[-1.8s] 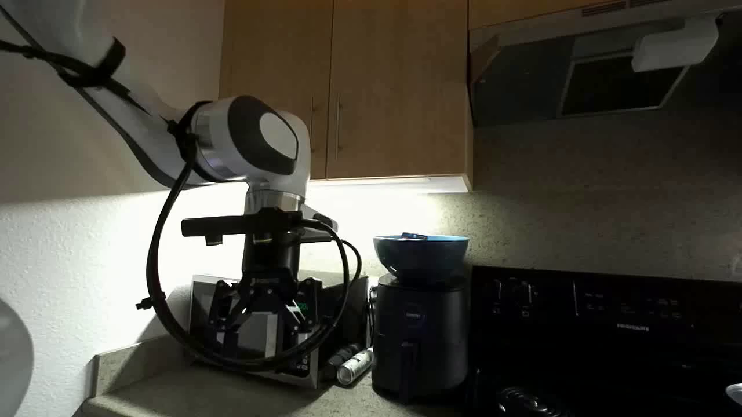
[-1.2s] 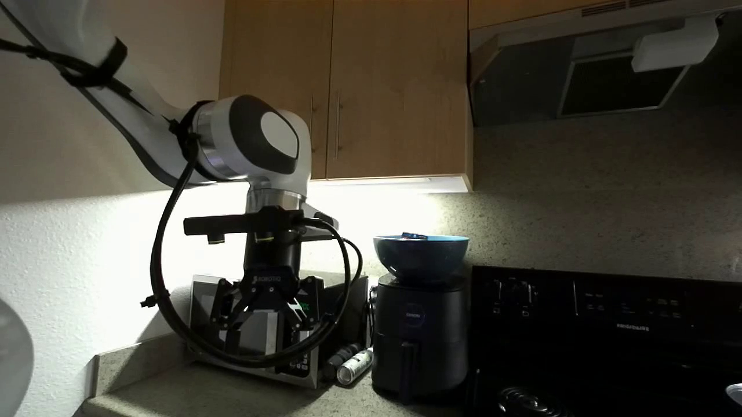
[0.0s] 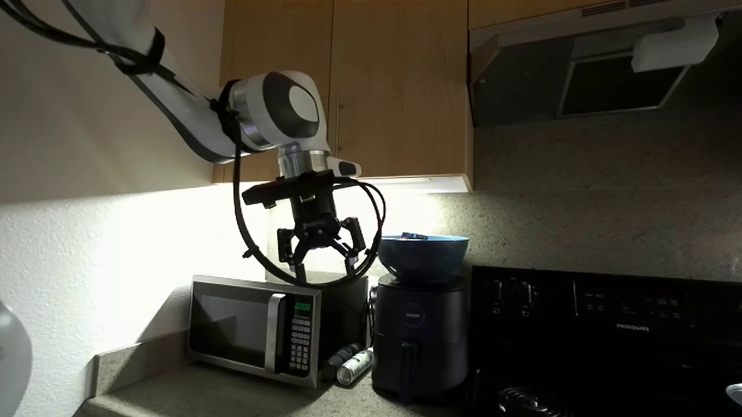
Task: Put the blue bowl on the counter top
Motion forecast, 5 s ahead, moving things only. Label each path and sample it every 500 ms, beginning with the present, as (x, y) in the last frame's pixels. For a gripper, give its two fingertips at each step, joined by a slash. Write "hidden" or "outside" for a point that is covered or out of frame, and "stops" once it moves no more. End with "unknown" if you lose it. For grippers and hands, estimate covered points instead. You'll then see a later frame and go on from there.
gripper: (351, 280)/(306, 285) (371, 256)/(339, 259) (374, 257)/(343, 260) (374, 265)/(352, 257) (372, 261)/(352, 252) (394, 244)/(380, 230) (397, 235)/(385, 222) (406, 244)/(399, 229) (416, 255)/(413, 241) (419, 255)/(418, 251) (419, 256)/(418, 254)

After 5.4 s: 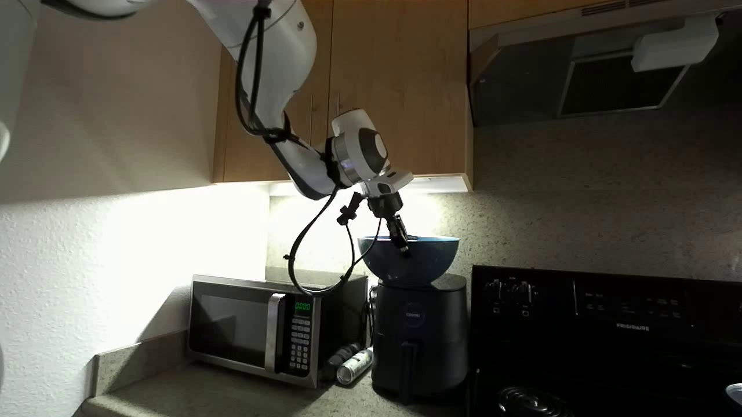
blue bowl: (408, 261) (402, 262) (396, 262) (389, 264) (381, 266) (378, 267) (362, 308) (353, 362) (348, 389) stops
gripper: (409, 257)/(409, 256) (404, 261)/(404, 259) (400, 267)/(400, 265) (385, 277)/(385, 275) (377, 281)/(377, 279) (373, 281)/(373, 279) (348, 309)/(349, 306) (322, 376)/(323, 373) (344, 387)/(345, 384) (334, 412)/(335, 409) outside

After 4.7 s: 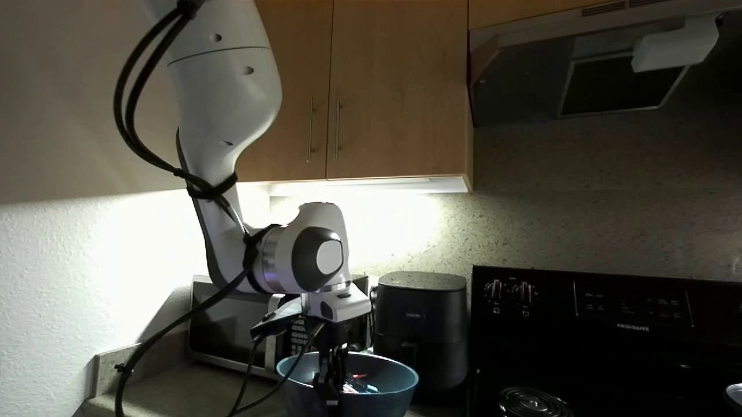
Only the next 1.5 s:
gripper: (336, 416)/(337, 413) outside outside (353, 415)/(374, 385)

